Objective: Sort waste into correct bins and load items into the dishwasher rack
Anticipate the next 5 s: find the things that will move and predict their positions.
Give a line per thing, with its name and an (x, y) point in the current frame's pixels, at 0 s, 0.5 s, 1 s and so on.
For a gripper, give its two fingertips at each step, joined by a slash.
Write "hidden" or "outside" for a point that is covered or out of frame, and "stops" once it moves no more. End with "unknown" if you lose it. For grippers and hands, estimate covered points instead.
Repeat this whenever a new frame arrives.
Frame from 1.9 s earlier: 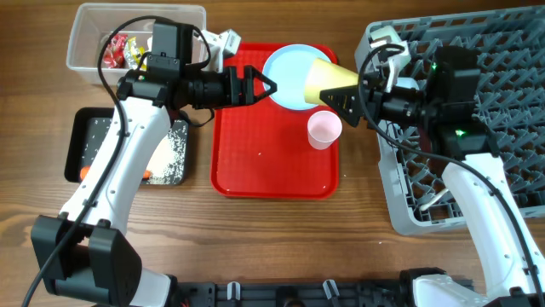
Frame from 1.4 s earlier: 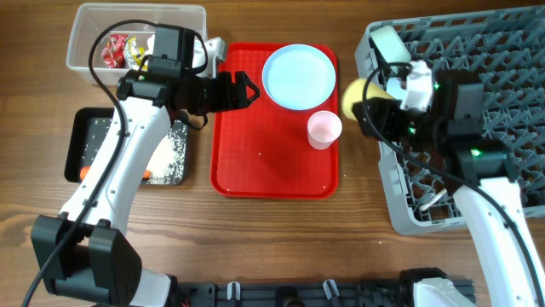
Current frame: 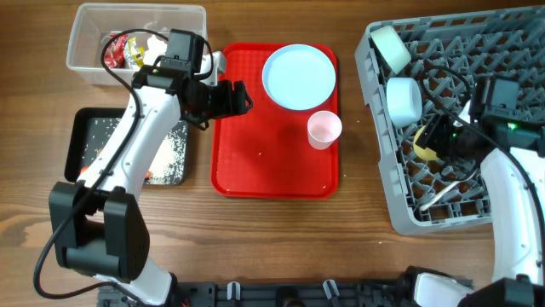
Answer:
yellow cup: (431, 143) (424, 149) (418, 155) stops
pink cup: (324, 130) (324, 130) (324, 130) (324, 130) (323, 129) (320, 128) (314, 127) (305, 122) (287, 98) (291, 99) (301, 107)
robot's left gripper: (219, 112)/(251, 105) (218, 112)/(250, 105) (218, 112)/(251, 105) (266, 112)/(298, 120) (293, 137)/(318, 148) (292, 129)/(322, 139) (287, 124)/(312, 129) (301, 129)/(301, 129) (289, 95)/(289, 95) (292, 99)/(292, 99) (313, 114)/(313, 114)
robot's right gripper: (422, 138)/(449, 153) (414, 139)/(440, 153) (406, 136)/(444, 157) (427, 106)/(469, 129) (426, 109)/(468, 133) (426, 110)/(468, 132) (425, 112)/(468, 134) (424, 112)/(467, 134) (377, 112)/(407, 116) (345, 123)/(350, 101) (322, 128)/(323, 105)

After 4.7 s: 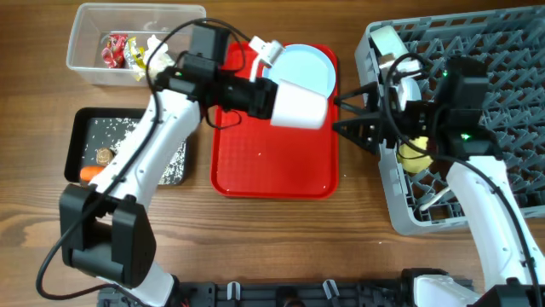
pink cup: (299, 106) (303, 109) (305, 111) (307, 110) (310, 107) (337, 106) (364, 104) (413, 101) (468, 122) (470, 137) (462, 147)
robot's left gripper: (306, 109)/(306, 109) (313, 114)/(313, 114) (313, 114)/(313, 114) (311, 110)/(316, 113) (308, 107)/(315, 111) (291, 105)/(307, 109) (274, 102)/(295, 106) (263, 101)/(286, 106) (255, 106)/(279, 110) (255, 117)/(279, 120) (255, 117)/(279, 120)
robot's right gripper: (332, 126)/(334, 102) (314, 129)/(316, 107) (312, 122)/(315, 109) (312, 121)/(315, 109) (317, 116)/(321, 105) (352, 99)/(359, 94) (368, 104)/(385, 110) (418, 98)/(444, 109) (472, 115)/(496, 135) (474, 129)/(496, 149) (466, 125)/(499, 156)

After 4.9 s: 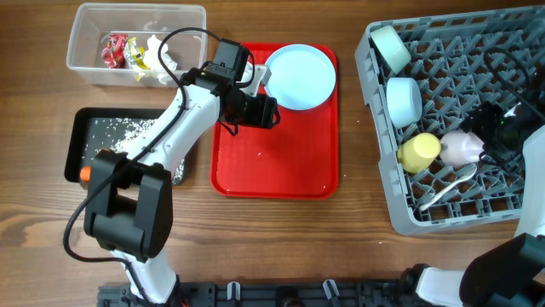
light blue plate: (299, 77) (299, 77) (299, 77) (299, 77) (298, 77) (297, 76) (286, 87) (298, 75) (329, 56) (405, 34) (465, 19)
robot's left gripper: (255, 117)/(279, 120) (255, 116)/(280, 119) (271, 105)/(295, 109) (205, 108)/(233, 98) (201, 109)/(229, 98) (201, 110)/(229, 98) (200, 111)/(230, 99) stops
robot's right gripper: (467, 126)/(497, 155) (462, 124)/(497, 156) (421, 92)/(467, 111) (322, 67)/(357, 80) (311, 88)/(330, 100) (311, 97)/(322, 103) (316, 104)/(317, 104) (319, 105)/(319, 105) (370, 60)/(371, 60) (460, 39)/(460, 39) (531, 12)/(531, 12)

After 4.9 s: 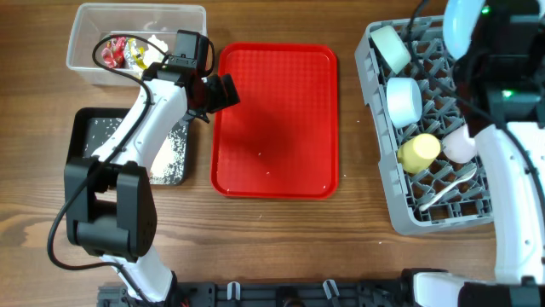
light blue plate: (468, 19) (451, 23) (444, 35) (441, 44) stops
robot's right gripper: (535, 19)/(535, 19) (495, 6)/(496, 6) (470, 17)/(493, 11) (469, 9)/(521, 8) (473, 32)/(538, 46) (433, 89)/(490, 99) (430, 84)/(490, 88) (423, 117)/(481, 119) (394, 146)/(442, 146) (385, 156)/(429, 155) (385, 156)/(429, 155)

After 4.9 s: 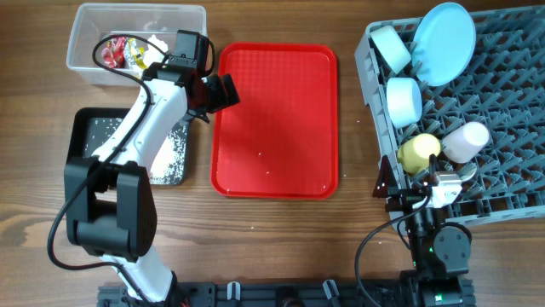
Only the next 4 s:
robot's left gripper: (197, 112)/(233, 98) (196, 112)/(232, 98) (173, 67)/(215, 54) (136, 113)/(182, 107) (139, 153)/(182, 151) (135, 161)/(177, 157) (139, 165)/(180, 160) stops

